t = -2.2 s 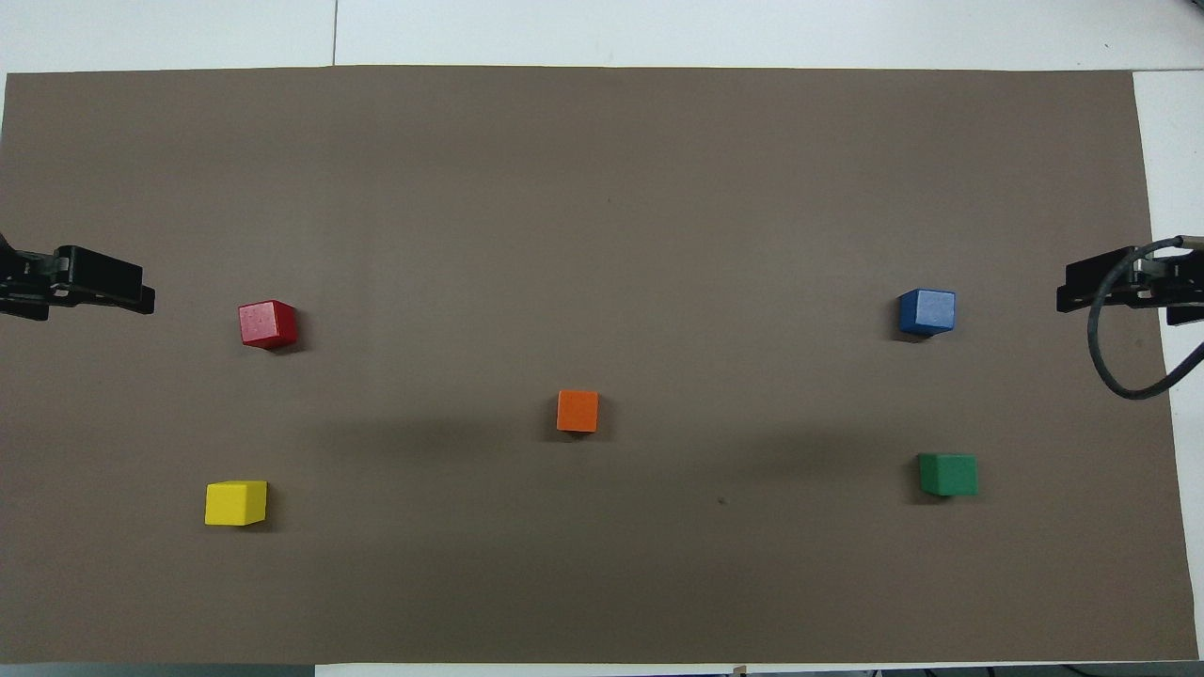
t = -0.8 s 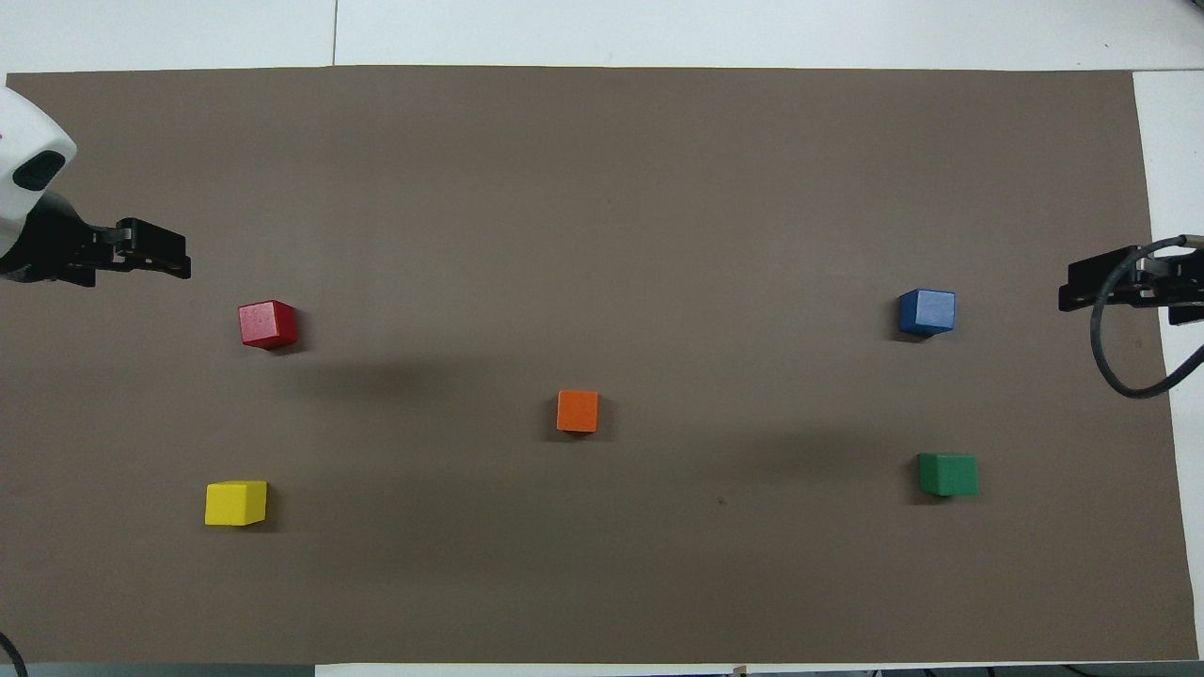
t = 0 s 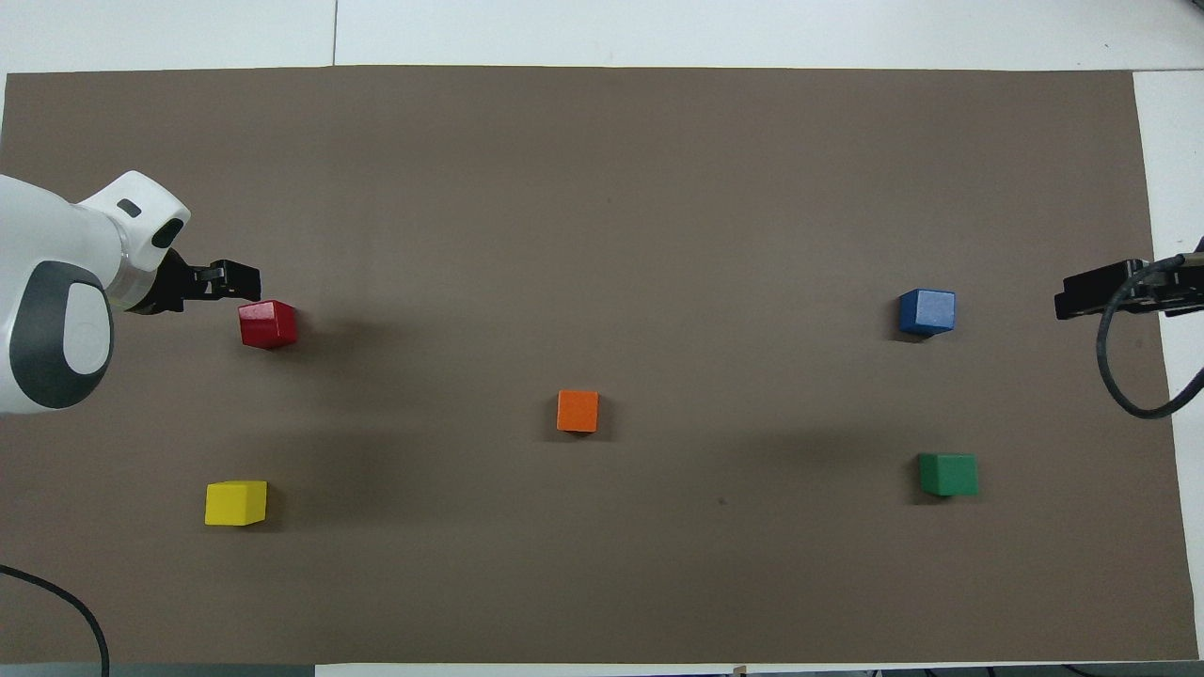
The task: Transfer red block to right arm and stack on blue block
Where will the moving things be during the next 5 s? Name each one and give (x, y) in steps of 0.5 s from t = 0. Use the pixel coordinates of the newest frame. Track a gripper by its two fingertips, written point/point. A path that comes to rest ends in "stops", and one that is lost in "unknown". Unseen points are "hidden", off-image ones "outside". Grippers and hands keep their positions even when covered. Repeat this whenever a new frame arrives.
red block: (269, 325) (269, 325) (269, 325) (270, 313) (343, 308) (452, 325) (505, 331) (543, 335) (598, 355) (625, 367) (625, 367)
robot's left gripper: (250, 289)/(177, 300) (282, 308)/(214, 321) (300, 319)/(241, 333) (277, 308)/(240, 322) (353, 284)/(329, 321) (500, 310)/(493, 361) (515, 312)/(516, 370) (560, 286)/(571, 344) (607, 324)/(623, 380) (637, 333)/(653, 390) (637, 331)/(651, 386)
robot's right gripper: (1167, 304)/(1065, 306) (1023, 286)/(970, 298) (854, 265)/(873, 274) (778, 304)/(851, 296) (684, 333)/(753, 313) (623, 342)/(690, 324) (609, 341)/(671, 327) (589, 343)/(648, 330) (589, 340)/(648, 328) (580, 339)/(637, 330) (580, 335)/(630, 328)

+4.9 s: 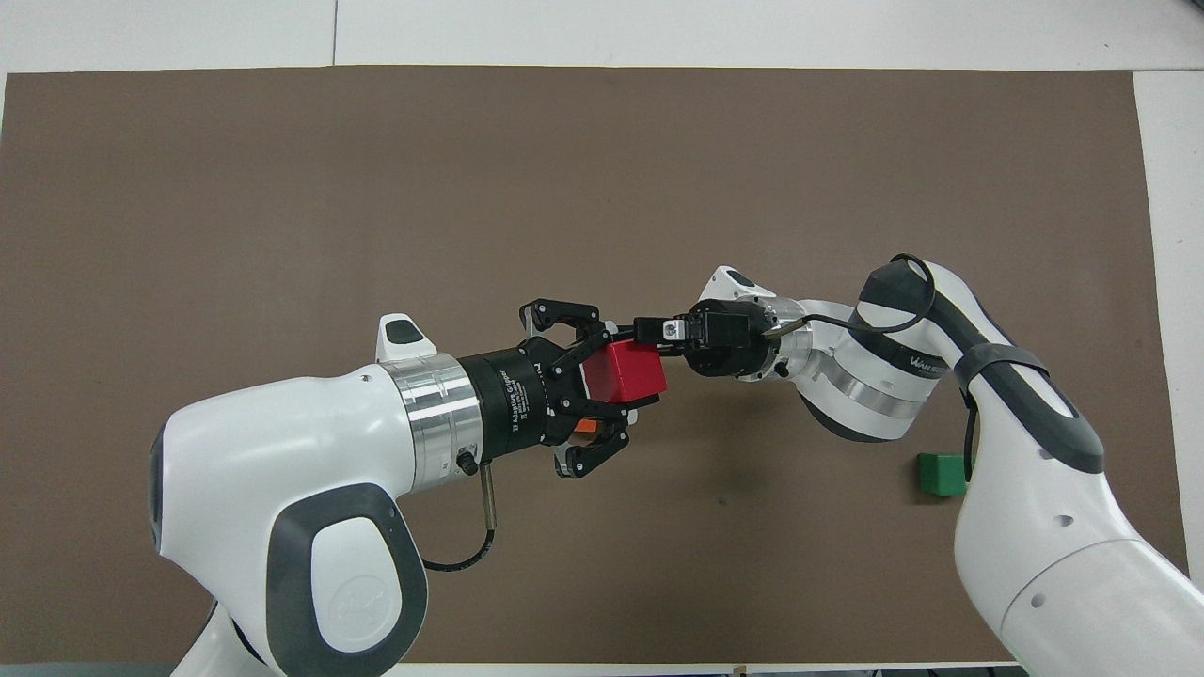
red block: (626, 370) (623, 361) (622, 359) (620, 357) (617, 355) (601, 348) (600, 348) (600, 348) (600, 348) (604, 344) (613, 336)
robot's left gripper: (638, 335)/(652, 391) (636, 322)/(651, 376) (635, 319)/(650, 374) (635, 317)/(650, 372) (631, 314)/(646, 370) (614, 309)/(628, 365) (614, 309)/(628, 365) (614, 309)/(628, 365) (614, 309)/(628, 365) (614, 309)/(628, 364) (578, 275)/(606, 372)
robot's right gripper: (580, 337)/(636, 329) (580, 331)/(614, 326) (579, 328)/(611, 323) (579, 326)/(610, 321) (576, 324)/(607, 319) (560, 318)/(588, 313) (560, 318)/(588, 312) (560, 318)/(588, 312) (560, 318)/(588, 312) (560, 317)/(588, 312) (579, 303)/(608, 298)

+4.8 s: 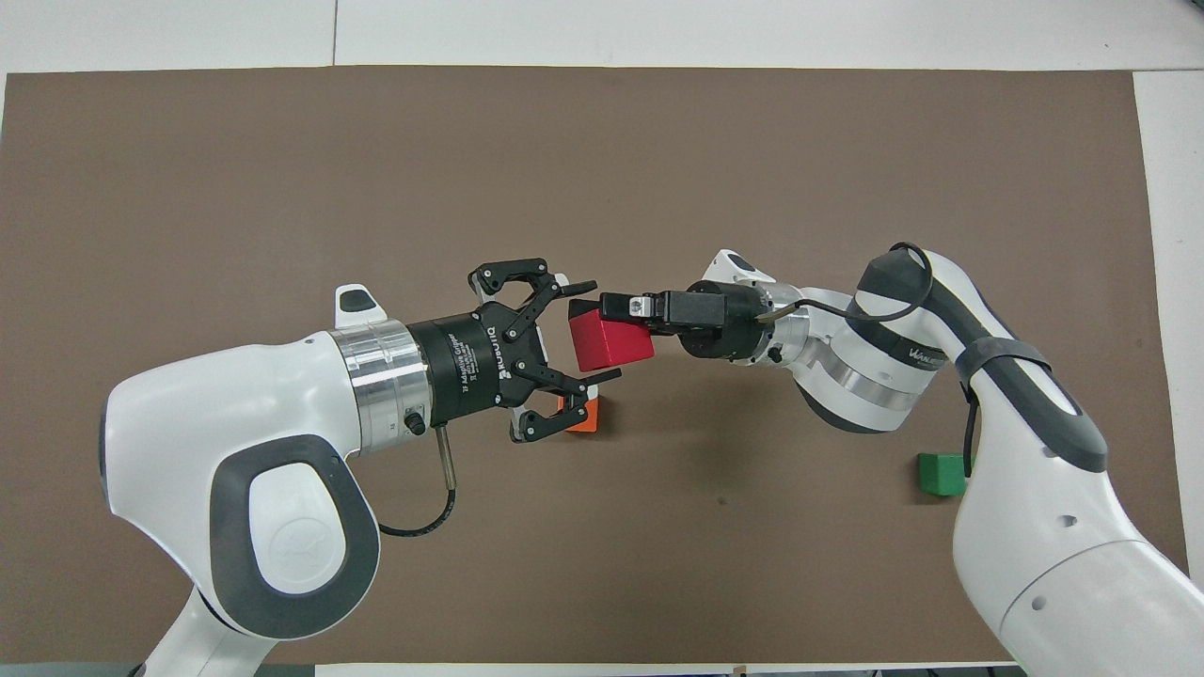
red block: (609, 338) (617, 333) (619, 328) (710, 293) (826, 248) (947, 223) (997, 240) (979, 262) (968, 276) (960, 286) (954, 294)
robot's left gripper: (590, 285)/(613, 365) (556, 267)/(585, 363) (430, 262)/(444, 357) (356, 308)/(330, 387) (233, 346)/(160, 395) (179, 343)/(85, 376) (134, 308)/(31, 338) (130, 326)/(24, 357) (130, 308)/(23, 338) (135, 297)/(29, 315) (135, 298)/(29, 316)
robot's right gripper: (572, 308)/(601, 303) (579, 304)/(608, 299) (580, 299)/(608, 294) (657, 271)/(670, 261) (792, 227)/(786, 208) (949, 201)/(912, 190) (1015, 225)/(967, 221) (997, 237)/(953, 235) (982, 258)/(940, 256) (973, 266)/(932, 264) (967, 276)/(927, 274)

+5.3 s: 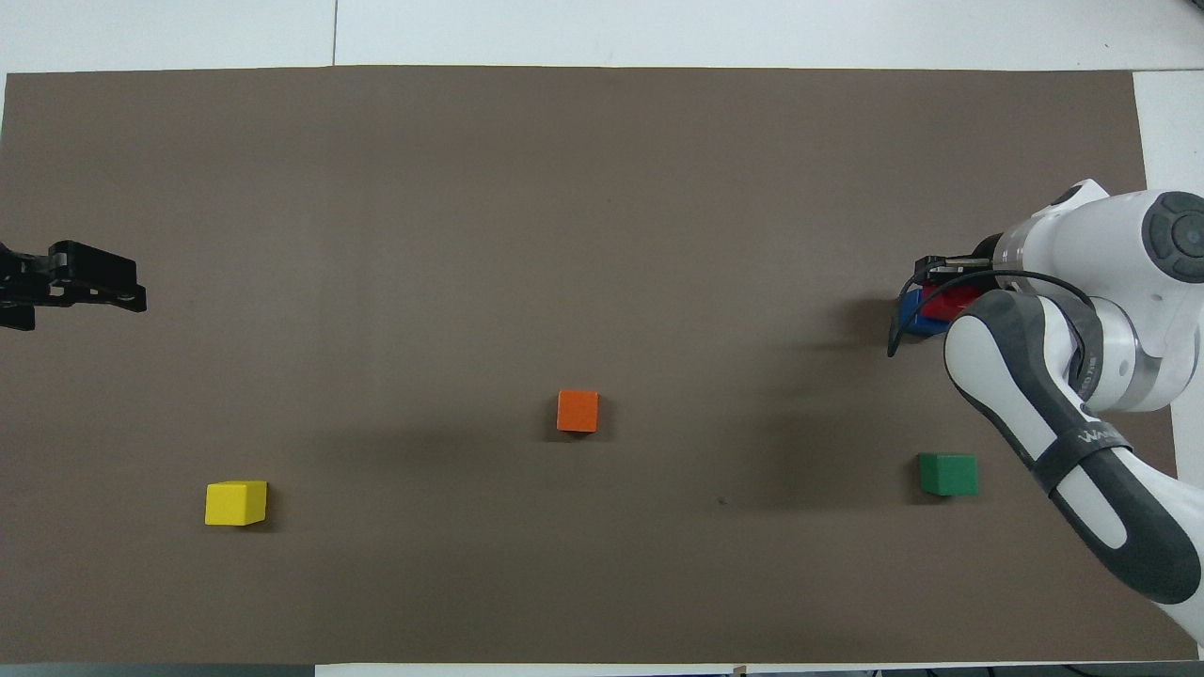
robot's right gripper: (963, 277)/(924, 275) (959, 279)/(919, 278) (958, 281)/(919, 279) (958, 281)/(919, 280) (976, 281)/(909, 278) (983, 276)/(913, 274) (1016, 258)/(937, 257) (1092, 286)/(998, 286) (1124, 308)/(1026, 307) (1136, 314)/(1035, 313) (1147, 313)/(1045, 312)

